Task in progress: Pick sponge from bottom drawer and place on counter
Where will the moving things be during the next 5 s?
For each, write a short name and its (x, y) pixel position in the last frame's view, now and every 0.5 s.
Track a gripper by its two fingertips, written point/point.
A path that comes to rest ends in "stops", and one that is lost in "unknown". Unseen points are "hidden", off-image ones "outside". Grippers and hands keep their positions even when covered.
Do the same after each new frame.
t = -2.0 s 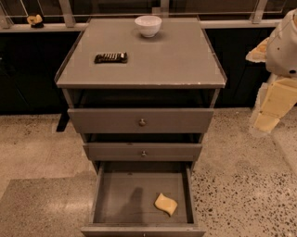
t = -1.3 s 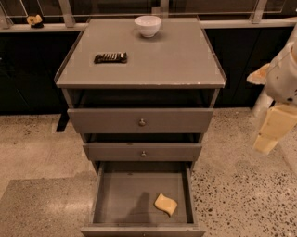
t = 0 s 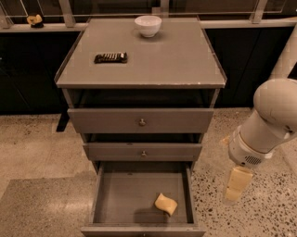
robot gripper: (228, 203)/(220, 142) (225, 209)/(218, 148) (211, 226)/(206, 177) (197, 235)/(192, 203) (187, 235)/(183, 212) (190, 235)/(188, 209) (199, 235)/(202, 200) (207, 233)/(214, 184) (208, 219)/(212, 175) (193, 220)/(196, 175) (175, 222)/(175, 178)

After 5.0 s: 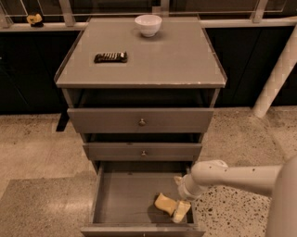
robot gripper: (175, 222)/(175, 178) (168, 225)/(166, 183) (163, 228)/(161, 186) (168, 226)/(164, 182) (170, 229)/(168, 185) (169, 229)/(167, 187) (169, 225)/(167, 185) (169, 211)/(167, 175) (168, 205)/(167, 171) (169, 209)/(168, 176) (168, 214)/(168, 180)

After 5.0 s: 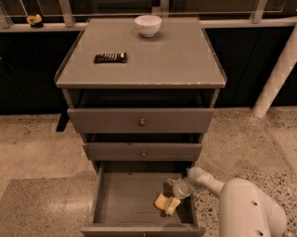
yellow sponge: (166, 204) (166, 204) (165, 204) (165, 203) (164, 202) (163, 199) (164, 198) (171, 183) (173, 171) (172, 179) (172, 183)
robot gripper: (168, 214)/(168, 180) (164, 219)/(166, 186) (163, 220)/(165, 187) (162, 218)/(165, 187) (161, 216)/(165, 188) (161, 207)/(164, 190) (162, 206)/(164, 191) (170, 191)/(172, 175) (173, 180)/(174, 163) (172, 188)/(172, 170) (173, 192)/(172, 173)

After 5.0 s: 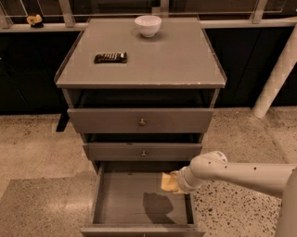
yellow sponge: (172, 183) (171, 183) (165, 182) (162, 181) (169, 175) (184, 165) (208, 144) (205, 136) (199, 119) (194, 101) (192, 84)
robot gripper: (173, 192)/(172, 173) (172, 193)/(170, 173) (168, 193)/(164, 171) (167, 191)/(161, 169) (173, 185)/(168, 163) (188, 176)/(184, 154) (210, 155)/(209, 132) (208, 147)/(206, 125) (202, 130)/(199, 107) (198, 112)/(194, 89) (197, 95)/(192, 70)

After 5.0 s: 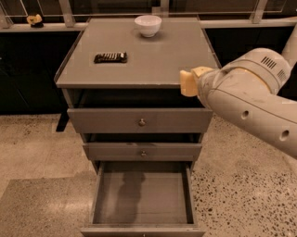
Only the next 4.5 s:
yellow sponge: (192, 84) (189, 82) (182, 68) (184, 53) (183, 50) (181, 54) (179, 60) stops
robot gripper: (197, 95)/(192, 70) (194, 93)/(189, 70) (187, 77)/(182, 55) (189, 63)/(183, 40) (188, 60)/(182, 37) (187, 64)/(180, 42) (185, 70)/(177, 49) stops

